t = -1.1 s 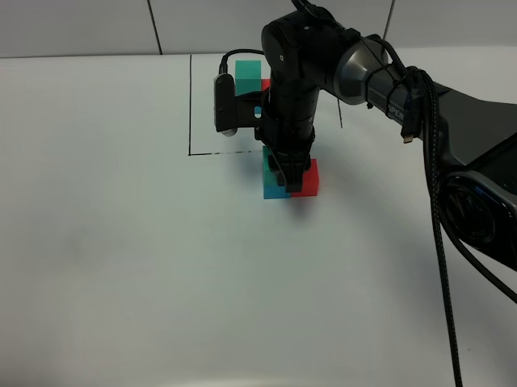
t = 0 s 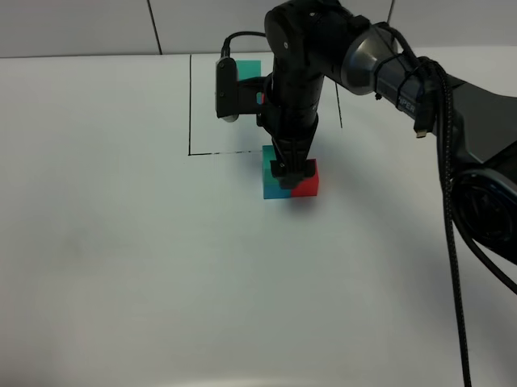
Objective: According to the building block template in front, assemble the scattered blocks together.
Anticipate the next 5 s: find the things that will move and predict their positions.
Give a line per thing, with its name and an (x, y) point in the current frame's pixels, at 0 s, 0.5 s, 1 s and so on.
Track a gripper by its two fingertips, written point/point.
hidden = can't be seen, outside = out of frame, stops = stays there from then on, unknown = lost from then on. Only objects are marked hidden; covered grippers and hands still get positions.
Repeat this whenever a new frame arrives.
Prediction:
black robot gripper: (288, 187)/(288, 181) (322, 178)/(322, 172) (377, 199)/(377, 193) (398, 215)/(396, 210) outside outside outside outside outside outside outside

